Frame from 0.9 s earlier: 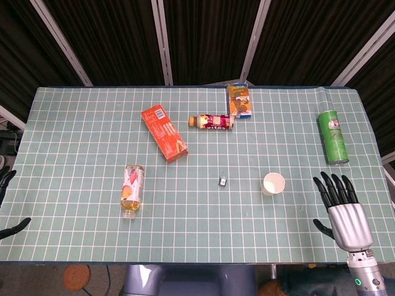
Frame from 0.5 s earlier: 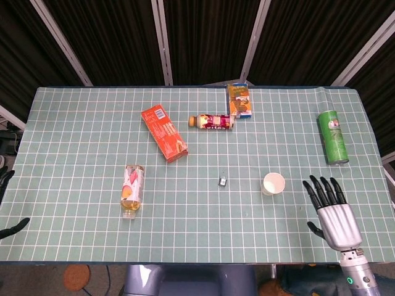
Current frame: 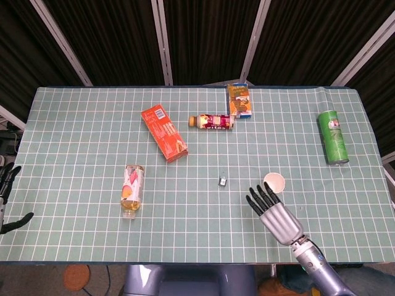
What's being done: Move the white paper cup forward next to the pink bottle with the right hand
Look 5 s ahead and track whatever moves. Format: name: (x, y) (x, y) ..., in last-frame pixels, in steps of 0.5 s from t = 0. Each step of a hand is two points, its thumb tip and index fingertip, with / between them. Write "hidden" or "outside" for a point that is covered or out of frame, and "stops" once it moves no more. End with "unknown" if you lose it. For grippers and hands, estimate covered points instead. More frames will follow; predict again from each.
white paper cup: (273, 184) (273, 184) (273, 184) (273, 185) (264, 186) (251, 193) (254, 194) (260, 196) (265, 196) (264, 197) hidden
right robot hand: (265, 223)/(248, 197) (262, 208)/(231, 192) (284, 197)/(251, 177) (279, 194)/(260, 177) (266, 197)/(250, 181) (252, 201)/(243, 182) (256, 202)/(243, 181) (261, 205)/(239, 185) (269, 208)/(236, 193) (272, 206)/(241, 194) (259, 205)/(237, 191)

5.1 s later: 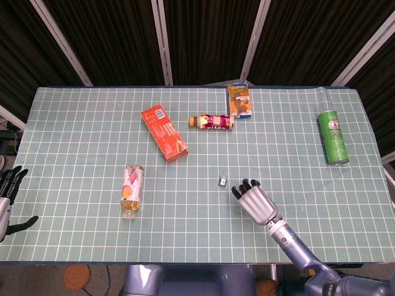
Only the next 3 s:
white paper cup: hidden (230, 171) (217, 171) (220, 171) (223, 176) stops
left robot hand: (38, 217)/(27, 170) (35, 215)/(23, 168) (35, 215)/(23, 168) (35, 215)/(24, 168) (36, 215)/(25, 168) (35, 215)/(23, 168) (33, 214)/(20, 167)
right robot hand: (254, 205)/(233, 188) (228, 179)/(223, 155) (213, 178)/(209, 155) (217, 179)/(213, 156) (220, 186)/(216, 157) (235, 190)/(230, 153) (257, 193)/(251, 150)

